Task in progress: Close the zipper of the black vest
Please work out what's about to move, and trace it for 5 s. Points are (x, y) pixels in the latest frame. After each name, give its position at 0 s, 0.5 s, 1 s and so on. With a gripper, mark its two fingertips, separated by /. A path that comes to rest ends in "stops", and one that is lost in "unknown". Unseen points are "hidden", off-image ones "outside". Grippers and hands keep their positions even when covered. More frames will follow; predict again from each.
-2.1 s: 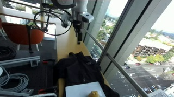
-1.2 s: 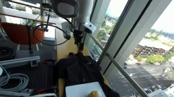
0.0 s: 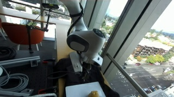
black vest zipper pull: (84, 80) hidden hidden hidden (84, 80) hidden hidden (86, 81) (86, 80) (86, 75) (86, 71)
gripper: (83, 77)/(79, 67) (88, 82)/(83, 72) (88, 82)/(83, 73) (88, 81)/(83, 73) (86, 81)/(82, 73) (85, 82)/(82, 74) (84, 80)/(83, 78) (83, 79)/(83, 78) (83, 78)/(83, 77) (82, 74)/(82, 74) (82, 71)/(81, 70)

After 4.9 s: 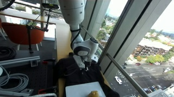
black vest zipper pull: (86, 71) (85, 68) (84, 66) (83, 63) (83, 60) (82, 58) (81, 57) (81, 56) (80, 54) stops
gripper: (82, 71)/(82, 71) (81, 68)/(81, 68) (80, 66)/(80, 66) (79, 64)/(79, 64) (79, 61)/(78, 61) (78, 59)/(78, 59) (77, 58)/(77, 58) (77, 57)/(77, 57) (77, 56)/(77, 55) stops

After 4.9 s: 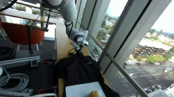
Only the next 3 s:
gripper: (77, 54)/(76, 54) (78, 52)/(76, 51) (82, 49)/(78, 45) (82, 49)/(77, 44) (80, 48)/(76, 43) (82, 49)/(77, 43) (81, 48)/(76, 42)

